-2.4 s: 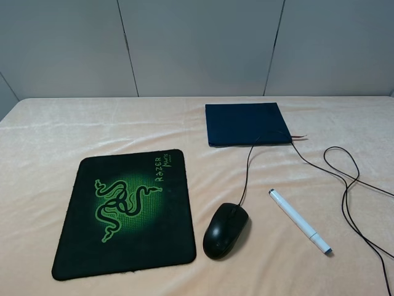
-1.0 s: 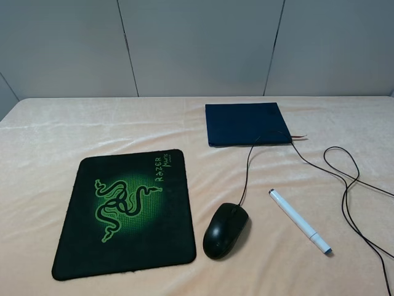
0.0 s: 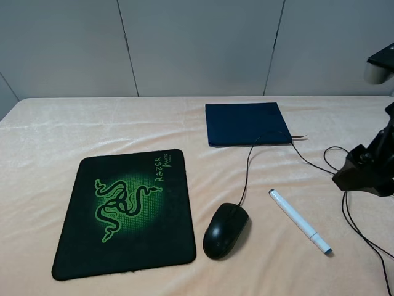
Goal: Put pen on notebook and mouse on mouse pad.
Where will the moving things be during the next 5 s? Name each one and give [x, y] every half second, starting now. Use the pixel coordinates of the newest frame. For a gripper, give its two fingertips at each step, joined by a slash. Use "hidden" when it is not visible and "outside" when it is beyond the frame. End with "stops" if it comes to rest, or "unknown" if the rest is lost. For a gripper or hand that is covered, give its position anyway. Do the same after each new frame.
white marker pen: [300, 222] [300, 222] [300, 222] [300, 222] [300, 222] [300, 222] [299, 222] [300, 217] [304, 210] [308, 195] [304, 164]
black robot gripper: [336, 184]/[340, 176] [296, 191]/[313, 169] [280, 211]/[303, 184] [274, 223]/[304, 195] [273, 227]/[302, 201] [282, 222]/[296, 209] [287, 219]/[294, 212] [288, 213]/[295, 206] [291, 205]/[297, 198] [293, 189]/[300, 182] [290, 157]/[297, 151]

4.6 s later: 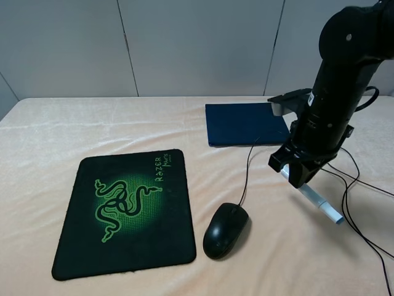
white marker pen: [309, 192] [302, 157] [284, 144] [266, 131] [251, 121] [248, 121] stops
black robot gripper: [294, 186]/[300, 179] [289, 151]/[295, 144] [269, 139]/[275, 133] [249, 128]/[254, 122] [234, 120]/[238, 114] [234, 122]/[237, 115] [234, 113]/[239, 104] [233, 94]/[242, 78] [223, 90]/[249, 69] [217, 105]/[264, 82] [238, 167]/[295, 156]

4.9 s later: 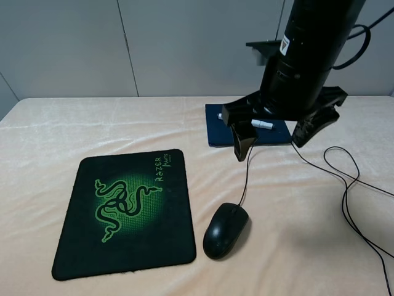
black wired mouse: [225, 231] [225, 231] [225, 231] [226, 231] [228, 230] [231, 230] [234, 229] [231, 219] [183, 216] [120, 214] [100, 204]
black robot gripper: [241, 160]/[297, 146] [221, 201]/[284, 203] [203, 208]/[262, 217] [205, 225]/[259, 230] [209, 227]/[253, 232] [212, 230]/[248, 233] [216, 232]/[250, 234] [209, 222]/[249, 221] [158, 217]/[201, 216] [94, 215]/[140, 214] [78, 206]/[117, 206]

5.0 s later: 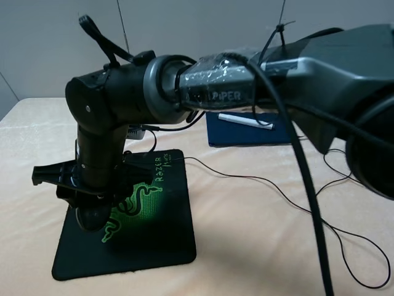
black wired mouse: [100, 204] [116, 205] [117, 205] stops
black robot gripper: [78, 206]/[117, 206] [95, 208]/[132, 204] [88, 207]/[136, 196] [81, 206]/[139, 188] [82, 203]/[144, 181] [93, 199]/[151, 174] [106, 195]/[164, 160] [115, 185]/[173, 141] [193, 242]/[237, 176] outside outside

